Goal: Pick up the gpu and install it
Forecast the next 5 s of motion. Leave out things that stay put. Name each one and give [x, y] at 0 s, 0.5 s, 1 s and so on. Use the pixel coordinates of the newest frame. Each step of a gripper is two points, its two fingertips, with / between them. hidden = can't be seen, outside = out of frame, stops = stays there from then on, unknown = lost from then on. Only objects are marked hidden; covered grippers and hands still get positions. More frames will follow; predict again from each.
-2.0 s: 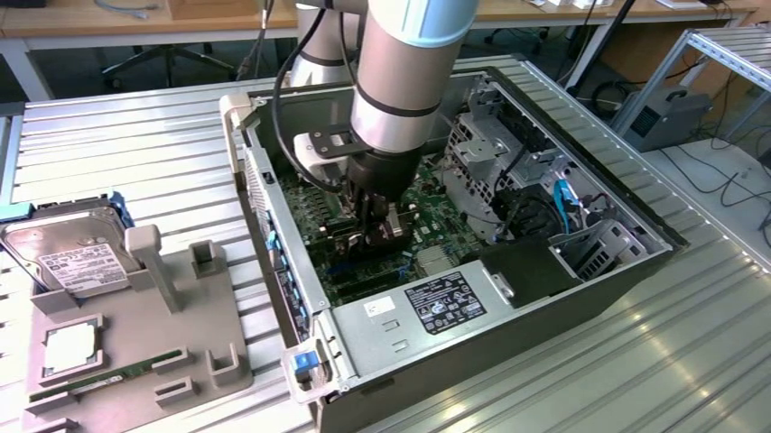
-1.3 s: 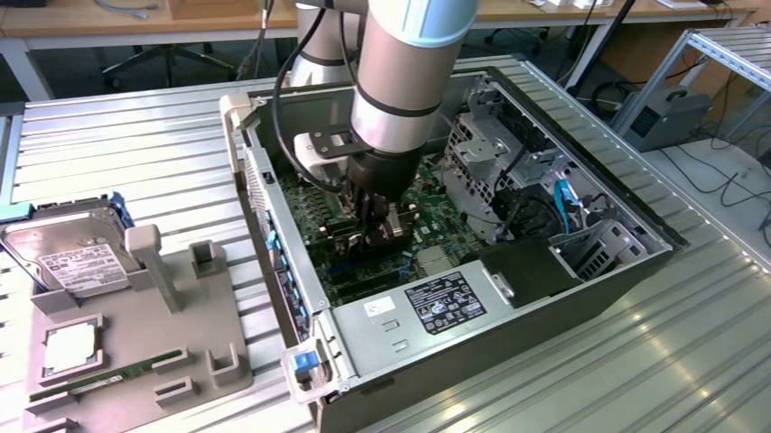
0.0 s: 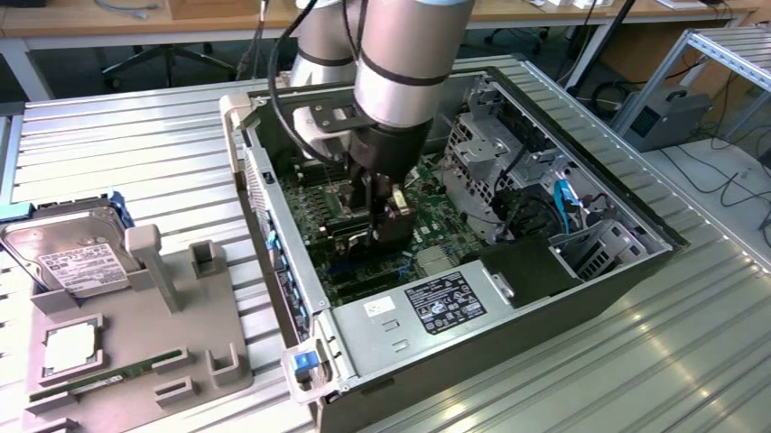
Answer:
gripper: [359, 203]/[374, 238] [362, 181]/[379, 217] [364, 170]/[381, 206] [364, 167]/[382, 203] [364, 167]/[382, 203] [364, 167]/[382, 203] [364, 167]/[382, 203] [367, 174]/[378, 199] [370, 183]/[374, 191] stops

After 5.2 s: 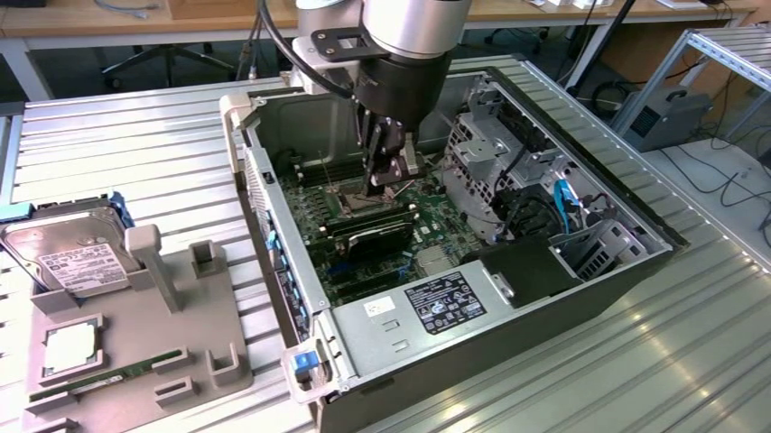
gripper: [372, 187]/[372, 187] [371, 195]/[371, 195] [369, 203]/[369, 204] [368, 209]/[368, 210] [367, 214]/[367, 214] [366, 217]/[366, 217] [364, 216]/[364, 216] [363, 220]/[363, 220] stops

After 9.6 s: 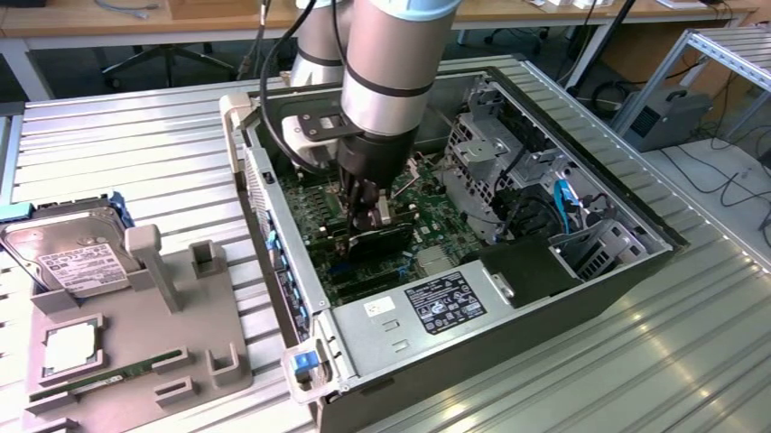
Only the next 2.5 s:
gripper: [357, 224]/[357, 224] [360, 216]/[360, 217] [365, 201]/[365, 202] [368, 188]/[368, 188] [370, 180]/[370, 180] [370, 179]/[370, 179]

